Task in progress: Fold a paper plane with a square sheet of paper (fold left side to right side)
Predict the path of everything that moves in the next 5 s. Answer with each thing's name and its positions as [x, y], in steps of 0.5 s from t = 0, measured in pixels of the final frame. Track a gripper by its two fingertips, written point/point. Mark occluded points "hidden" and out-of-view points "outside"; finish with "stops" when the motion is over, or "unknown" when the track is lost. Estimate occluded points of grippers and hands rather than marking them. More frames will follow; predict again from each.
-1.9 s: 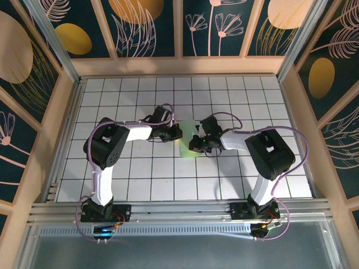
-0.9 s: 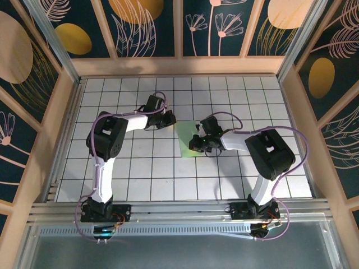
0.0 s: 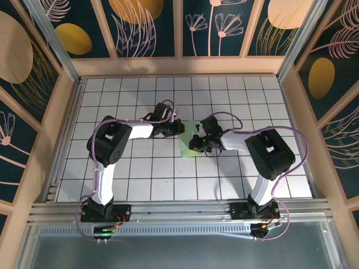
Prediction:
robot's left gripper: [184, 130]/[184, 130] [180, 127]/[180, 127] [175, 119]/[175, 119] [180, 129]/[180, 129] [182, 138]/[182, 138] stops
robot's right gripper: [191, 148]/[191, 148] [191, 148]/[191, 149] [191, 149]/[191, 149] [190, 148]/[191, 148] [190, 148]/[190, 148] [192, 144]/[198, 146] [199, 149]/[206, 152] [196, 148]/[201, 151] [196, 142]/[200, 145] [195, 136]/[198, 138] [197, 136]/[197, 136]

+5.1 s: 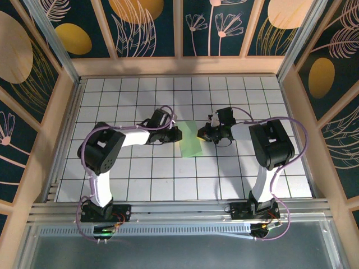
green paper sheet: [189, 138] [191, 140] [192, 141] [193, 141] [196, 141] [196, 141] [195, 143] [194, 144] stops
robot's left gripper: [180, 137]/[182, 137] [185, 140]/[191, 141] [194, 148]/[202, 153] [194, 148]/[199, 151] [199, 147]/[199, 148] [198, 144]/[198, 145] [195, 147]/[195, 147] [192, 148]/[192, 148] [189, 148]/[189, 148] [186, 147]/[186, 147] [186, 147]/[186, 147]
robot's right gripper: [197, 136]/[197, 137] [198, 138]/[198, 138] [198, 138]/[198, 138] [198, 139]/[198, 139] [198, 131]/[202, 134] [209, 141]/[209, 141] [200, 156]/[200, 156] stops

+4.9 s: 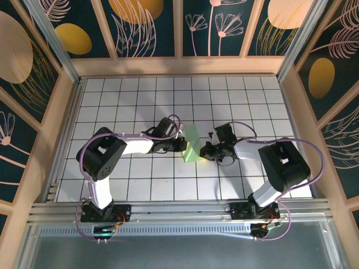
robot's right gripper: [200, 156]/[200, 156] [200, 156]/[200, 156] [200, 156]/[200, 156] [200, 156]/[200, 156] [200, 156]/[200, 156] [200, 156]/[200, 156] [200, 156]/[200, 156] [200, 156]/[200, 156] [198, 148]/[198, 148] [191, 145]/[191, 145] [192, 147]/[192, 147]

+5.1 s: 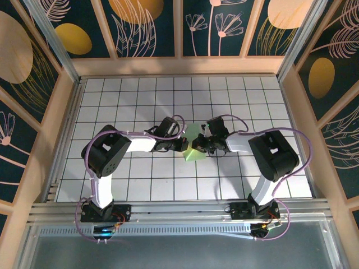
robot's left gripper: [187, 146]/[187, 146] [186, 145]/[188, 146] [184, 138]/[187, 138] [188, 153]/[189, 153] [188, 157]/[189, 157] [186, 158]/[187, 158] [186, 157]/[186, 157] [185, 157]/[185, 157] [186, 153]/[186, 153] [190, 157]/[190, 157] [189, 157]/[189, 157]

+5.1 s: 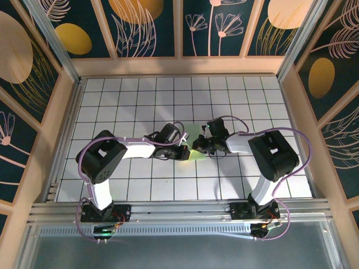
robot's right gripper: [193, 148]/[193, 148] [193, 148]/[193, 148] [193, 148]/[193, 148] [192, 144]/[192, 144] [190, 149]/[190, 149] [190, 150]/[190, 150] [190, 151]/[190, 151] [191, 149]/[191, 149] [198, 143]/[198, 143] [201, 137]/[201, 137] [206, 132]/[206, 132]

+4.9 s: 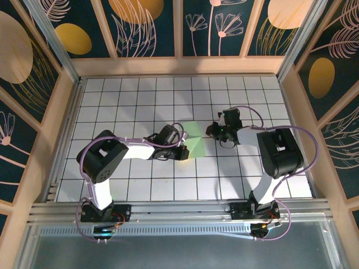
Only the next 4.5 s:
robot's left gripper: [188, 156]/[188, 156] [188, 156]/[188, 156] [188, 156]/[189, 156] [193, 152]/[193, 152] [193, 151]/[193, 151] [193, 152]/[193, 152] [191, 155]/[191, 155] [188, 157]/[188, 158] [186, 160]/[186, 160] [179, 150]/[180, 150]
robot's right gripper: [207, 132]/[207, 132] [192, 141]/[192, 141] [192, 143]/[192, 143] [192, 143]/[192, 143] [192, 143]/[192, 143] [192, 143]/[192, 143] [192, 143]/[192, 143] [192, 143]/[192, 143] [192, 144]/[192, 144] [191, 141]/[194, 142]

